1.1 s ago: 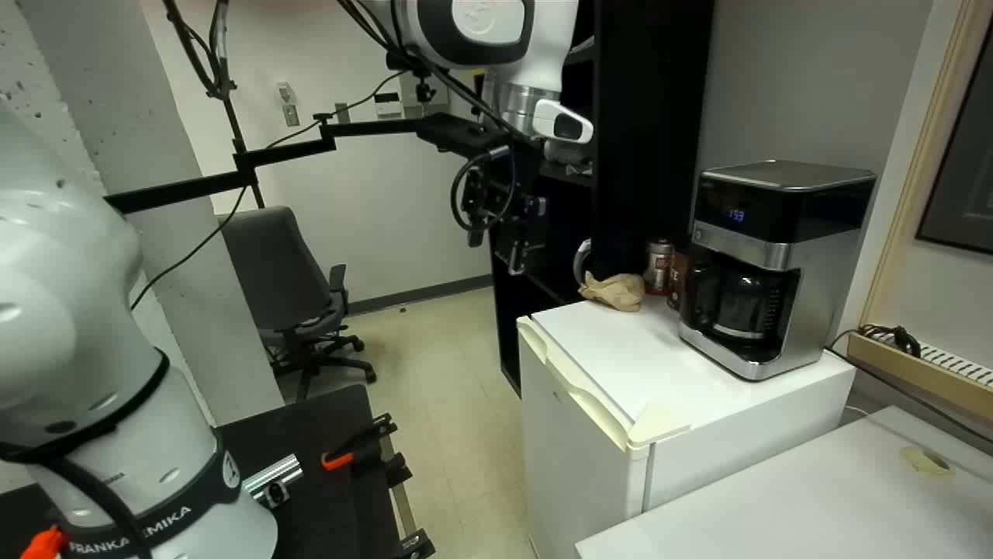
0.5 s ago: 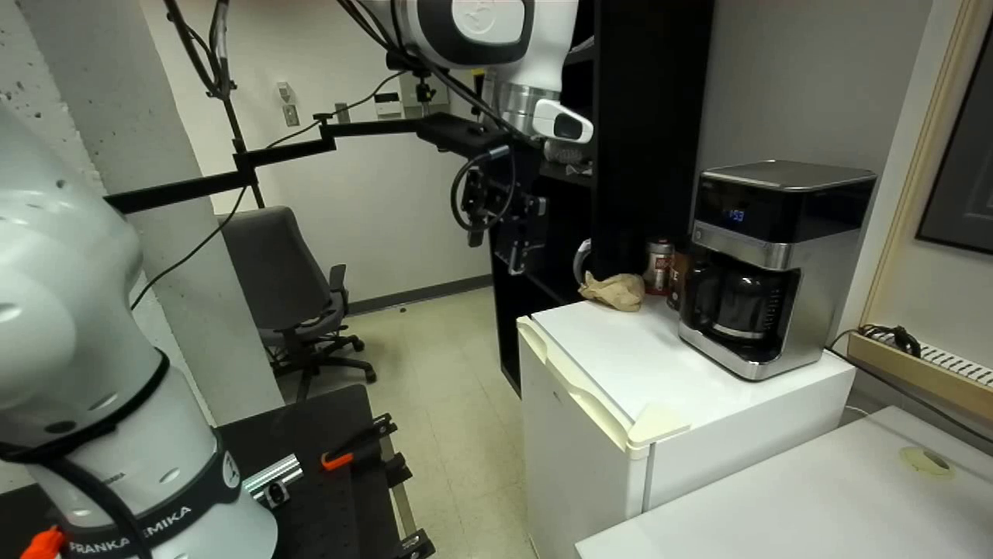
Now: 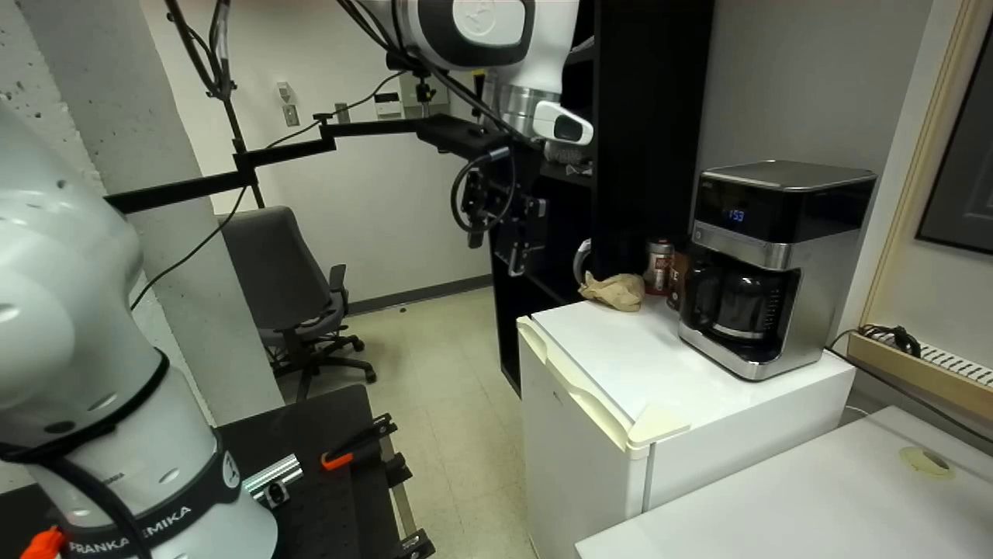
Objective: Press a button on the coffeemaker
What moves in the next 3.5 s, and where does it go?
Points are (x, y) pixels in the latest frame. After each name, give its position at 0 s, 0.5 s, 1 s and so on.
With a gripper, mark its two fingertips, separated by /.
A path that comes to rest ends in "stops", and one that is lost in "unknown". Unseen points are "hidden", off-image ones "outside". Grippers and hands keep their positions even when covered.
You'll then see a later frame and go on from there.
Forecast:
gripper: (516, 275)/(479, 250) (544, 285)/(504, 262) (586, 291)/(551, 278) (620, 279)/(610, 279) (653, 262)/(652, 263) (676, 253)/(675, 253) (690, 246)/(689, 246) (697, 240)/(696, 240)

